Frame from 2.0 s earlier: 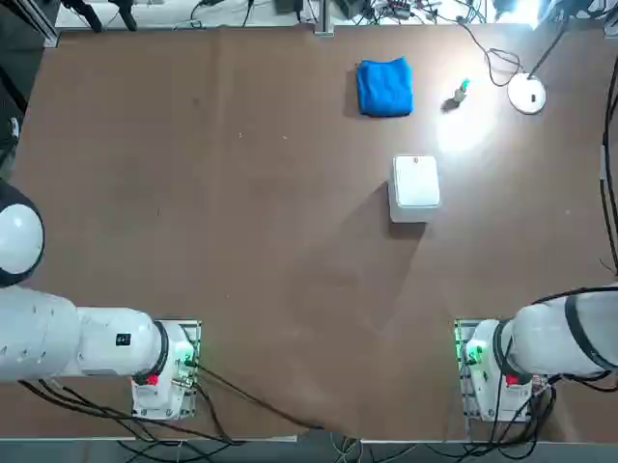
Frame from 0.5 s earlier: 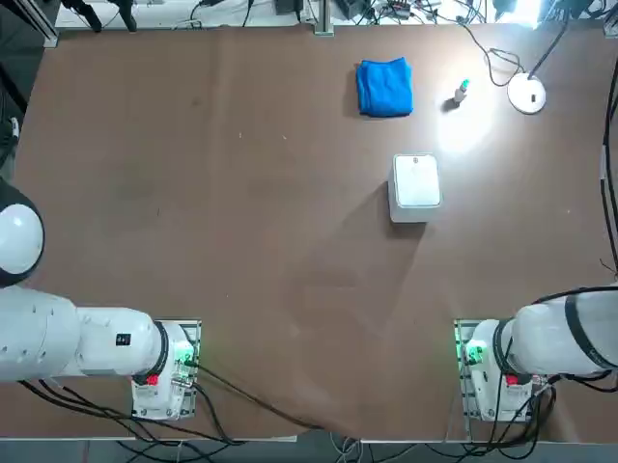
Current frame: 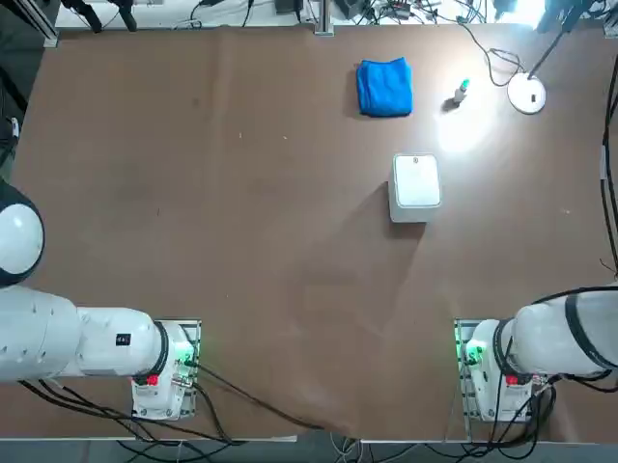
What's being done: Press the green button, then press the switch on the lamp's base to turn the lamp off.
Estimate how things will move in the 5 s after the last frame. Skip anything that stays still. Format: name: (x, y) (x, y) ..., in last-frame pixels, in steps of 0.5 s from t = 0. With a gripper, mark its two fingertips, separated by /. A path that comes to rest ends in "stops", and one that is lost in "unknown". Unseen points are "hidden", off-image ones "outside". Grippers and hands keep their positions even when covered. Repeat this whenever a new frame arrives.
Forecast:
right gripper: (540, 31)/(566, 31) (526, 45)/(536, 46) (489, 50)/(494, 51) (479, 61)/(484, 62) (469, 73)/(473, 73) (463, 79)/(467, 79) stops

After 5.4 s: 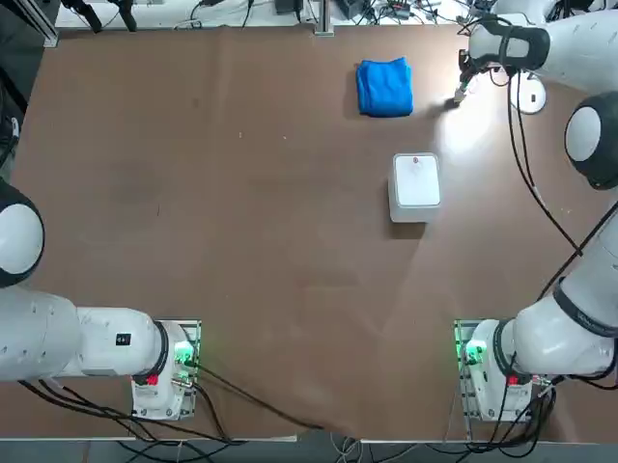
right gripper: (462, 82)/(465, 83) (469, 72)/(474, 73) (492, 64)/(498, 65) (530, 71)/(535, 72) (551, 77)/(557, 79) (538, 94)/(542, 95) (531, 99)/(535, 100) stops

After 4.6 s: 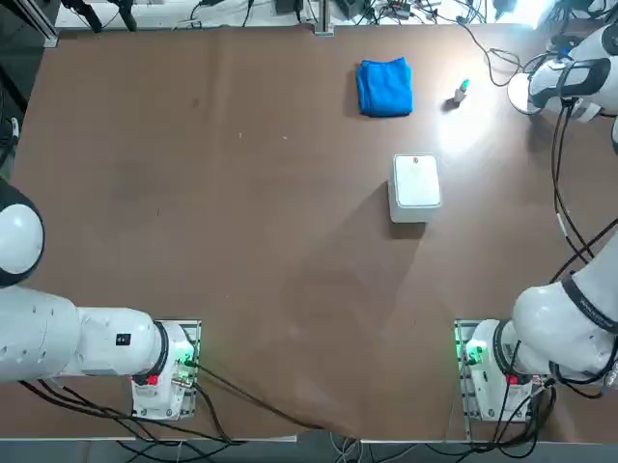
right gripper: (531, 100)/(535, 101) (530, 101)/(534, 102) (530, 101)/(534, 102) (530, 101)/(534, 102) (529, 100)/(533, 101) (533, 95)/(543, 97) (538, 87)/(557, 90) (540, 78)/(570, 82) (513, 35)/(547, 33) (494, 28)/(528, 28) (504, 33)/(539, 31)

